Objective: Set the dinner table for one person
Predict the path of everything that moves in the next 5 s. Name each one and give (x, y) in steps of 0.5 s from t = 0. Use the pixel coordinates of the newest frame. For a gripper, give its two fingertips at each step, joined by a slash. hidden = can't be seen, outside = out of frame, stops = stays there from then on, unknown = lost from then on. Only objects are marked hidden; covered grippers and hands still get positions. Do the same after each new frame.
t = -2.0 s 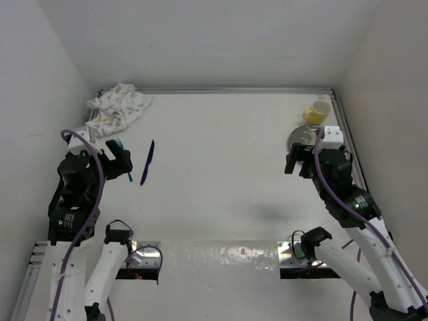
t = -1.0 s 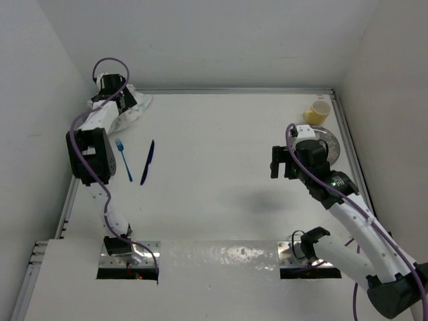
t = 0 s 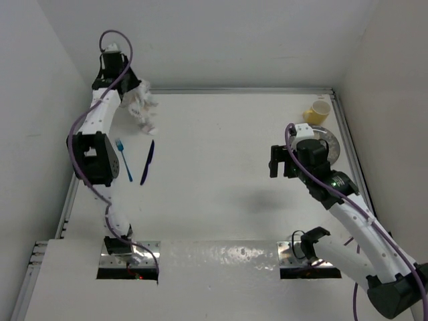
animal-print cloth placemat: (139, 106) (225, 139) (231, 192) (231, 192) (231, 192) (231, 192) (230, 191) (224, 190) (223, 190) (223, 189) (223, 185)
robot's left gripper: (140, 81)/(141, 81) (190, 118)/(198, 114) (188, 163)/(202, 160) (184, 135)/(198, 137) (199, 134)/(211, 139) (208, 139)/(216, 143) (205, 143)/(206, 143) (170, 146)/(170, 146) stops
robot's right gripper: (270, 164)/(296, 160) (273, 162)/(299, 159) (270, 180)/(291, 178) (275, 180)/(290, 181) (278, 176)/(294, 179) (273, 174)/(290, 176) (275, 169)/(276, 169) (280, 155)/(281, 155) (282, 167)/(297, 168) (285, 169)/(294, 170) (285, 161)/(286, 161)

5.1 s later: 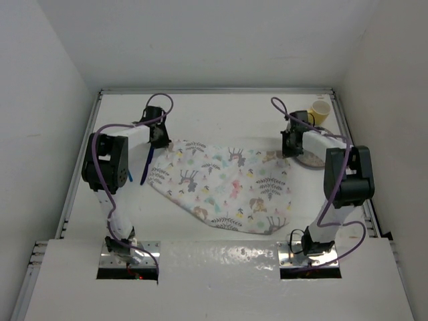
animal-print cloth placemat: (223, 185) (227, 151) (225, 129) (220, 153) (227, 181) (223, 174) (223, 165) stops
robot's left gripper: (167, 146)/(168, 145) (157, 109)/(158, 108) (140, 98)/(141, 97) (131, 117)/(132, 117) (155, 150)/(156, 149) (165, 134)/(166, 134) (162, 128)/(170, 126) (157, 125)/(169, 120) (158, 155)/(171, 151) (154, 153)/(170, 149) (151, 150)/(170, 146)
robot's right gripper: (285, 156)/(285, 156) (295, 120)/(295, 120) (310, 114)/(311, 114) (318, 120)/(318, 120) (292, 140)/(293, 140) (283, 135)/(283, 135) (277, 127)/(287, 125) (274, 136)/(289, 135) (271, 175)/(286, 175) (272, 170)/(287, 170) (286, 139)/(305, 146)

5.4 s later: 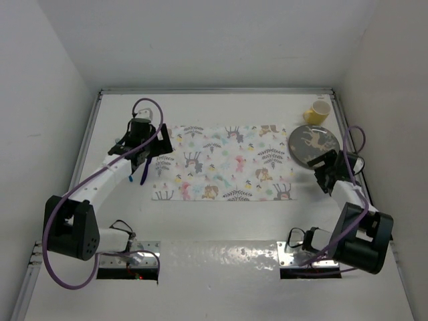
grey reindeer plate: (314, 146) (314, 146) (314, 146) (313, 148) (312, 145) (298, 134) (244, 145) (227, 152) (224, 158) (224, 162) (224, 162)
robot's right gripper: (308, 163)/(317, 179) (317, 158)/(316, 173) (317, 155)/(315, 166) (315, 164)/(315, 164) (313, 170)/(312, 170) (308, 145)/(308, 145) (257, 159)/(257, 159) (243, 161)/(244, 161) (239, 168)/(239, 168) (238, 167)/(243, 172) (265, 136)/(281, 144)

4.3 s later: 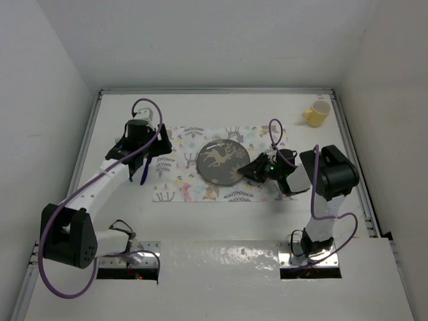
yellow mug: (318, 113) (318, 113) (318, 113) hidden (318, 113) (317, 113) (316, 113) (316, 112) (315, 111) (311, 109) (292, 111)
robot's right gripper: (239, 170)/(241, 172) (251, 153)/(263, 159) (290, 117)/(306, 129) (308, 114)/(321, 126) (305, 108)/(317, 120) (310, 110)/(317, 117) (324, 106)/(329, 114) (327, 106)/(331, 114) (325, 113)/(326, 115) (323, 111)/(324, 112) (303, 101)/(304, 101)

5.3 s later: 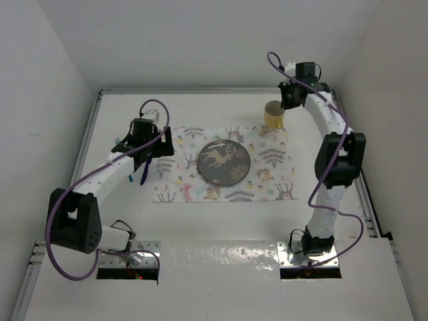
yellow mug: (274, 115) (276, 123) (270, 130) stops
blue fork: (124, 160) (124, 160) (124, 160) (124, 160) (124, 160) (124, 160) (124, 160) (124, 160) (124, 160) (128, 157) (151, 152)
robot's left gripper: (154, 150)/(173, 149) (154, 149)/(173, 148) (154, 149)/(173, 147) (154, 149)/(173, 147) (154, 149)/(173, 147) (152, 148)/(171, 146) (138, 154)/(155, 149) (118, 166)/(128, 161) (118, 153)/(122, 150) (122, 152)/(122, 152) (149, 137)/(150, 136)
robot's right gripper: (284, 106)/(285, 105) (279, 113)/(279, 113) (275, 121)/(276, 121) (276, 121)/(277, 120) (277, 121)/(281, 118) (281, 113)/(294, 107) (292, 127)/(308, 127) (284, 145)/(299, 147) (283, 148)/(298, 149) stops

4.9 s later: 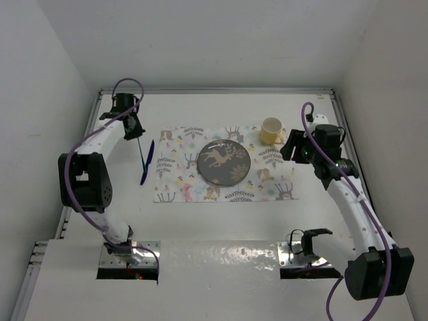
blue fork: (140, 150) (180, 159) (182, 163) (180, 166) stops
dark blue knife: (148, 162) (148, 162) (148, 162) (148, 162) (148, 162) (148, 162) (148, 162) (147, 163) (145, 160) (141, 150) (167, 144)
robot's left gripper: (138, 136)/(138, 136) (180, 146)/(181, 146) (182, 153)/(183, 153) (180, 156)/(182, 155) (171, 152)/(178, 151) (144, 160)/(155, 158) (141, 175)/(152, 173) (146, 174)/(149, 174) (145, 175)/(148, 174) (141, 162)/(144, 161) (163, 154)/(167, 153)
robot's right gripper: (282, 150)/(296, 151) (282, 149)/(296, 150) (282, 153)/(296, 154) (282, 153)/(296, 154) (282, 154)/(297, 156) (283, 156)/(298, 157) (283, 160)/(297, 161) (282, 162)/(297, 163) (282, 161)/(296, 162) (283, 159)/(298, 160) (286, 152)/(304, 154)

